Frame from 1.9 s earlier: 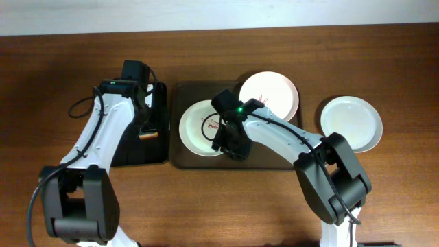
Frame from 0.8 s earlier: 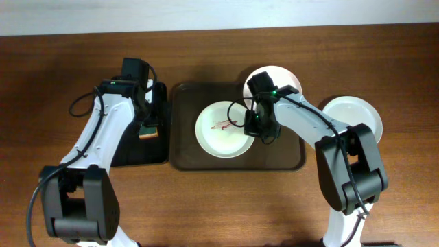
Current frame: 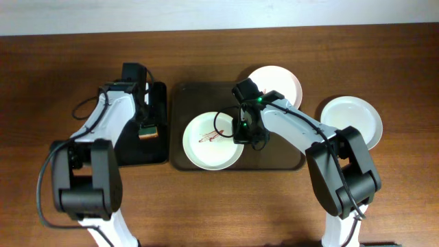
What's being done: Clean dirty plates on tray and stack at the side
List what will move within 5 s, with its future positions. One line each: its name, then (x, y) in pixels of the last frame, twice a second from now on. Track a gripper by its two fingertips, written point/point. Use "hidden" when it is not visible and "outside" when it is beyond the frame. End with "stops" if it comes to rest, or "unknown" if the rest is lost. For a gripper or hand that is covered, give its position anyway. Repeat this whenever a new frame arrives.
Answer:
green and orange sponge: (148, 124) (147, 125) (149, 125) (148, 124) (145, 121) (132, 95) (120, 75) (108, 56) (99, 44) stops
robot's left gripper: (132, 124)/(159, 120) (147, 125)/(147, 125) (134, 124)/(158, 120) (146, 120)/(146, 120) (141, 112)/(141, 112) (123, 87)/(123, 87) (110, 73)/(110, 73) (104, 61)/(104, 61) (94, 49)/(94, 49) stops

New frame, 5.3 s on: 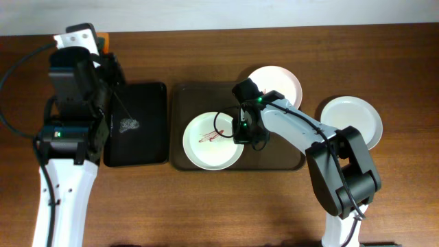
green and orange sponge: (100, 47) (135, 114) (154, 118) (189, 125) (224, 132) (217, 137) (189, 123) (161, 110) (133, 123) (137, 131) (137, 130)
robot's left gripper: (97, 53)/(97, 53) (131, 108)/(131, 108) (152, 114)/(152, 114) (202, 117)/(202, 117) (224, 129)/(224, 129) (213, 134)/(213, 134) (191, 119)/(191, 119) (154, 106)/(154, 106) (130, 120)/(130, 120) (122, 124)/(140, 121) (122, 114)/(139, 111)

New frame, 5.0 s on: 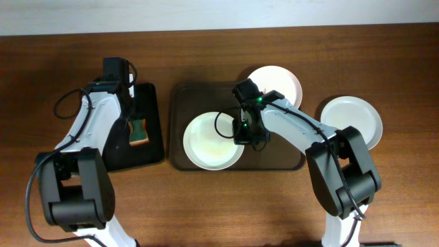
pale green-white plate: (213, 141) (213, 141) (224, 130) (235, 120) (250, 108) (280, 95) (314, 89) (356, 109) (351, 123) stops
green and orange sponge: (137, 130) (137, 130) (137, 134) (137, 137) (136, 140) (136, 142) (136, 143) (137, 141) stops
robot's left gripper: (122, 114)/(139, 111) (135, 121)/(135, 121) (124, 128)/(145, 125) (125, 130)/(146, 126) (126, 143)/(145, 141) (131, 142)/(140, 141) (136, 142)/(136, 142) (127, 137)/(143, 135) (133, 115)/(133, 115) (143, 100)/(143, 100) (150, 105)/(150, 105)
robot's right gripper: (243, 143)/(243, 143) (243, 143)/(243, 143) (257, 124)/(257, 124) (272, 109)/(272, 109) (270, 100)/(270, 100) (280, 91)/(280, 91) (355, 99)/(355, 99) (376, 122)/(385, 130) (339, 114)/(352, 124) (295, 119)/(295, 119) (284, 121)/(284, 121)

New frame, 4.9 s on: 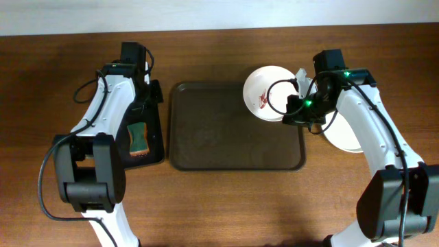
pinkish-white plate: (272, 93) (272, 93) (272, 93) (272, 93) (272, 93) (260, 106) (247, 119) (237, 130) stops
black water tray: (130, 128) (133, 126) (138, 124) stops
robot's left gripper: (150, 102)/(150, 102) (158, 112)/(158, 112) (165, 111)/(165, 111) (153, 113)/(167, 110) (129, 111)/(148, 105) stops
robot's right gripper: (284, 121)/(284, 121) (284, 121)/(284, 122) (284, 122)/(284, 122) (280, 113)/(294, 114) (276, 111)/(289, 118) (282, 124)/(282, 124) (268, 138)/(268, 139) (256, 108)/(269, 108) (259, 113)/(267, 112) (262, 122)/(262, 122) (265, 134)/(265, 134)

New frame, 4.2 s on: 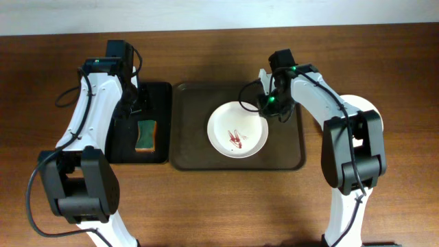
green and orange sponge: (146, 136) (146, 136) (146, 136) (146, 136) (146, 136) (146, 138) (142, 127) (134, 97) (126, 67) (120, 49) (120, 47)
robot's left gripper: (129, 114)/(148, 108) (129, 114)/(148, 108) (128, 114)/(149, 108) (128, 114)/(149, 108) (130, 122)/(150, 116) (142, 140)/(149, 138) (144, 127)/(144, 127) (132, 87)/(132, 87) (122, 65)/(122, 65) (117, 54)/(117, 54) (117, 52)/(117, 52)
robot's right gripper: (261, 115)/(265, 115) (266, 129)/(266, 129) (259, 134)/(264, 136) (260, 119)/(265, 120) (260, 131)/(260, 131) stops

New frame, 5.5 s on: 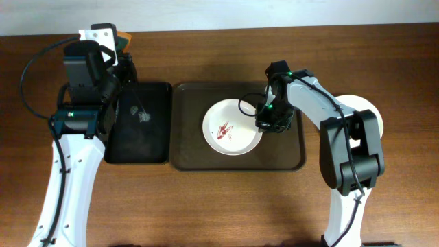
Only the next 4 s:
green and orange sponge: (119, 46) (132, 77) (147, 118) (169, 117) (197, 125) (224, 133) (208, 132) (181, 128) (155, 124)
robot's left gripper: (117, 52)/(117, 52) (128, 86)/(128, 86) (145, 117)/(145, 117) (170, 117)/(170, 117) (222, 118)/(222, 118) (231, 135)/(231, 135) (202, 132)/(202, 132) (191, 108)/(191, 108) (146, 116)/(146, 116)

